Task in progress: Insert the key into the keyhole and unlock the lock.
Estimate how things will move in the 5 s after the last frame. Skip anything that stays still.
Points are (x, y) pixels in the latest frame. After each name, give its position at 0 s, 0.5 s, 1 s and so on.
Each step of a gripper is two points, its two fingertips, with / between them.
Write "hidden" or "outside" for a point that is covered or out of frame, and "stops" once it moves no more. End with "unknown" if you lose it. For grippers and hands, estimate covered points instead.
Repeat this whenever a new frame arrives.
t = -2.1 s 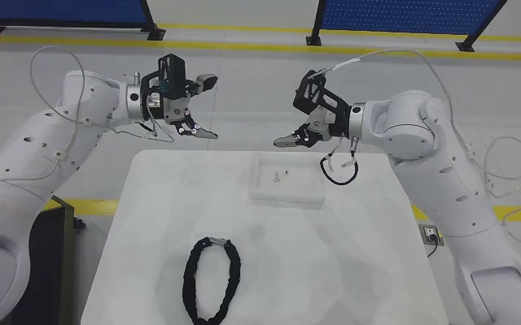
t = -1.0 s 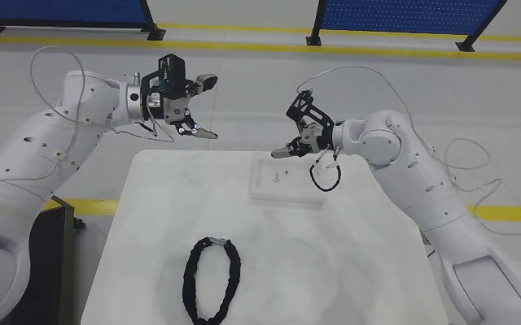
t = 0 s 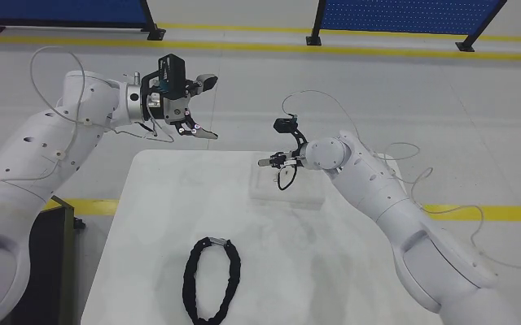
small silver key: (277, 177) (277, 177) hidden hidden hidden hidden hidden hidden hidden hidden (258, 193)
right gripper: (258, 163)/(287, 158) (258, 163)/(287, 158) (260, 175)/(288, 171) (264, 178)/(286, 175) (268, 179)/(284, 177) (272, 178)/(281, 178) (274, 177)/(278, 177) (274, 175)/(277, 175) (274, 175)/(277, 175) (270, 177)/(274, 177) (261, 187)/(264, 186)

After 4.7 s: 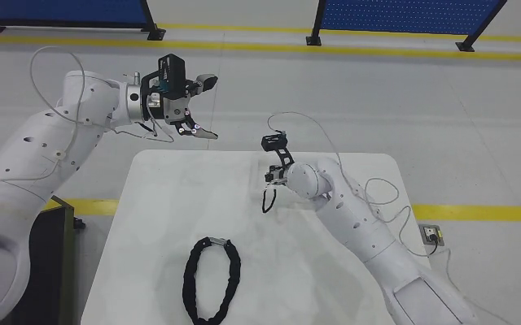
small silver key: hidden (258, 193) (273, 195) (286, 196) stops
left gripper: (217, 78)/(218, 137) (217, 78)/(218, 137) (217, 78)/(218, 137) (218, 89)/(217, 147) (222, 141)/(213, 193) (223, 176)/(211, 223) (222, 192)/(210, 238) (220, 203)/(209, 249) (219, 216)/(208, 260) (219, 226)/(211, 261) (219, 236)/(217, 243)
right gripper: (266, 177)/(269, 176) (257, 194)/(260, 193) (273, 196)/(275, 194) (286, 197)/(287, 196) stops

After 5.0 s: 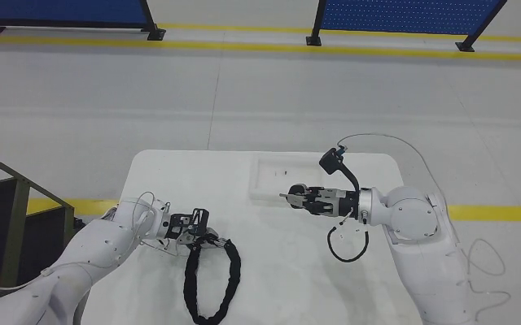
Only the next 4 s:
small silver key: (286, 196) (286, 196) (285, 196) (285, 197) (286, 208) (287, 225) (288, 227) (284, 229) (279, 232)
black sleeved chain lock: (212, 280) (215, 275) (217, 272) (219, 270) (225, 265) (240, 244) (251, 227) (250, 234) (250, 232)
left gripper: (219, 236)/(217, 243) (227, 231)/(225, 238) (232, 232)/(230, 239) (234, 232)/(233, 240) (238, 231)/(236, 239) (246, 224)/(245, 233) (252, 215)/(250, 226) stops
right gripper: (286, 197)/(287, 196) (286, 197)/(287, 196) (285, 198)/(287, 196) (285, 199)/(287, 197) (285, 210)/(287, 208) (286, 227)/(288, 225) (287, 229)/(289, 227) (283, 231)/(285, 229) (278, 233)/(280, 232)

